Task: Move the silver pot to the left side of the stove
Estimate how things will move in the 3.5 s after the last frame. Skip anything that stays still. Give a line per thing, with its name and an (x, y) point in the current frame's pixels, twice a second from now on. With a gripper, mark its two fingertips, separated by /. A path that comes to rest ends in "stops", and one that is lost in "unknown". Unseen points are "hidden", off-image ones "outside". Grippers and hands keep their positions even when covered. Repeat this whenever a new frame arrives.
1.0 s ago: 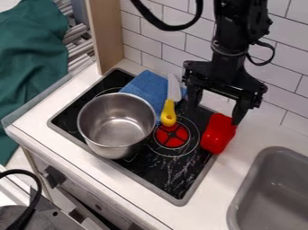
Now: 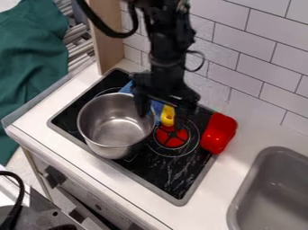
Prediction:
silver pot: (116, 125) (117, 125) (116, 122) (110, 110) (104, 87) (102, 97) (89, 99) (85, 101)
black robot gripper: (142, 116)/(179, 129) (141, 132)/(165, 142) (141, 135)/(154, 141) (137, 121)/(146, 127) (131, 97)/(141, 103) (127, 102)/(135, 108) (114, 108)/(122, 113) (106, 113)/(122, 117)

